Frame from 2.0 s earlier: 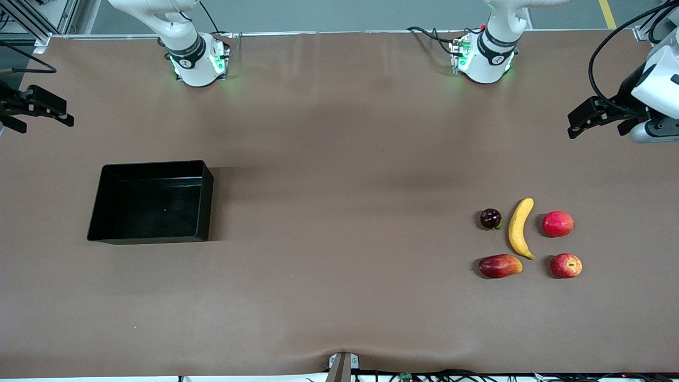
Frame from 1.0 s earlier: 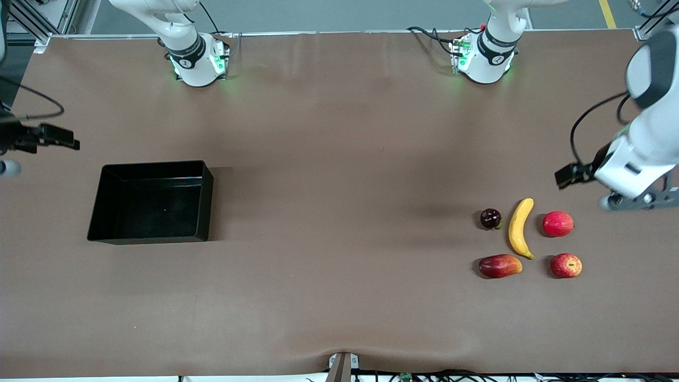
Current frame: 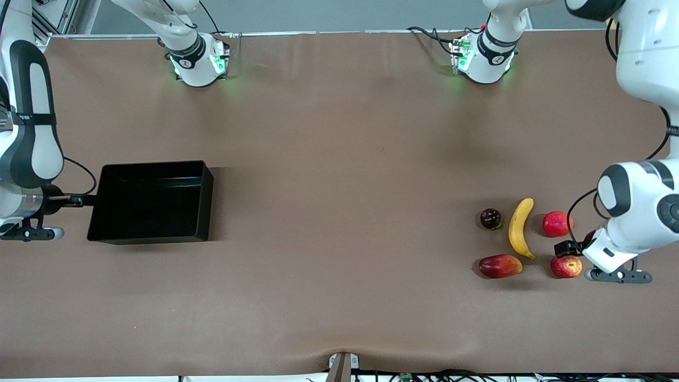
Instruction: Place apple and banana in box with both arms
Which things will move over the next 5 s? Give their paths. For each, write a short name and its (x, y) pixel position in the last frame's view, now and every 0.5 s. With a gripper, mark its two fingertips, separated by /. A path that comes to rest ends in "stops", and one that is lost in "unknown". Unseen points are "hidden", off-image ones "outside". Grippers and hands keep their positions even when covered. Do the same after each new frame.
black box: (151, 202) (151, 202) (151, 200) (155, 196) (168, 195) (241, 199) (310, 194) (328, 196) (343, 199) (350, 199) (350, 199)
red-yellow apple: (565, 265) (565, 265) (565, 265) (572, 263) (562, 250) (520, 225) (487, 207) (458, 197) (429, 188) (395, 185) hidden
robot's left gripper: (559, 256)/(593, 258) (553, 266)/(586, 269) (551, 266)/(581, 268) (560, 264)/(583, 267) (550, 251)/(576, 253) (508, 229)/(534, 225) (473, 210)/(499, 205) (454, 196)/(479, 190) (422, 193)/(445, 185) (383, 189)/(404, 180) (368, 192)/(388, 186)
robot's right gripper: (69, 202)/(100, 202) (76, 204)/(104, 203) (92, 201)/(99, 200) (100, 198)/(101, 198) (109, 192)/(110, 192) (180, 191)/(182, 191) (254, 189)/(256, 189) (291, 192)/(293, 192) (292, 195)/(302, 195) (246, 190)/(277, 192) (182, 190)/(216, 190)

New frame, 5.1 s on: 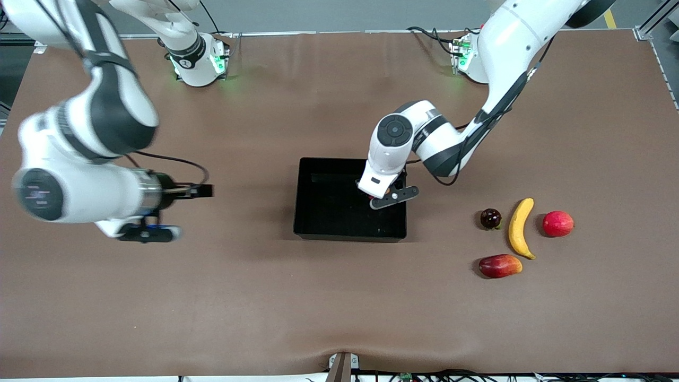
yellow banana: (520, 228) (520, 228) (520, 228) (520, 228) (520, 228) (520, 228) (520, 228) (521, 228) (524, 230) (528, 231) (479, 214)
robot's left gripper: (367, 192)/(387, 186) (360, 189)/(380, 185) (356, 192)/(383, 185) (387, 203)/(419, 196) (461, 208)/(497, 207) (516, 216)/(550, 223) (516, 225)/(544, 231) (512, 228)/(535, 232) (512, 229)/(523, 231) (518, 230)/(530, 234) (481, 206)/(494, 211)
robot's right gripper: (174, 190)/(208, 190) (88, 167)/(128, 171) (40, 132)/(84, 137) (39, 132)/(83, 131) (14, 130)/(61, 126) (17, 124)/(64, 120) (15, 121)/(62, 118) (13, 121)/(60, 118) (8, 119)/(55, 117) stops

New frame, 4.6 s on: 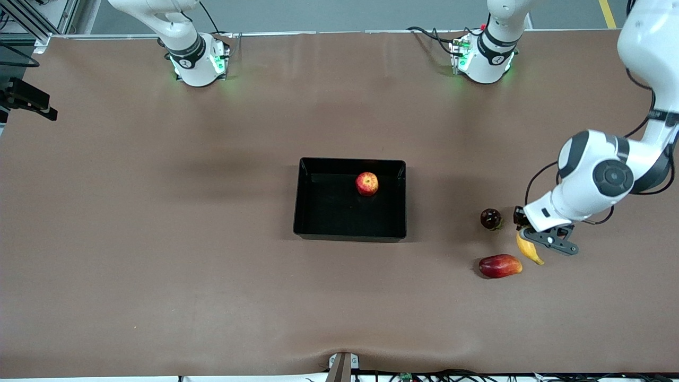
yellow banana: (528, 231) (472, 212) (415, 194) (362, 191) (338, 194) (337, 196) stops
robot's left gripper: (519, 228)/(531, 232) (472, 204)/(485, 209) (397, 186)/(410, 188) (349, 189)/(361, 189) (324, 194)/(336, 195) (322, 197)/(333, 198) (322, 199)/(332, 200) (320, 202)/(337, 204) (351, 207)/(386, 205) (442, 196)/(482, 185) (500, 184)/(545, 173)

